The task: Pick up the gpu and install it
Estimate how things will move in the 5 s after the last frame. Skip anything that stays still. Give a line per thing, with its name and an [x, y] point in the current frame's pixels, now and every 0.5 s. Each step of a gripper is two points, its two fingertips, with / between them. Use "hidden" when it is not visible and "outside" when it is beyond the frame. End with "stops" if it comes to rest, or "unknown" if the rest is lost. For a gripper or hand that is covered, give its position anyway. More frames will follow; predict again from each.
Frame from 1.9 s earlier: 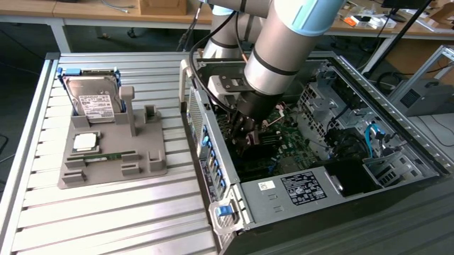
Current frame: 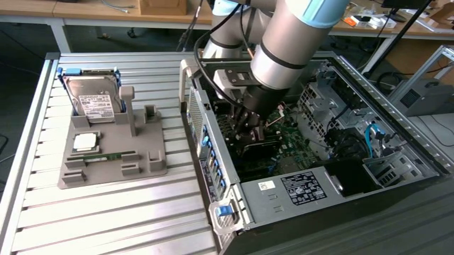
gripper: [233, 140]/[233, 140] [239, 139]/[239, 140] [246, 139]/[246, 139] [250, 138]/[250, 138] [254, 138]/[254, 138] [257, 137]/[258, 137] [260, 137]/[260, 137] [262, 136]/[262, 137] [264, 136]/[264, 136] stops

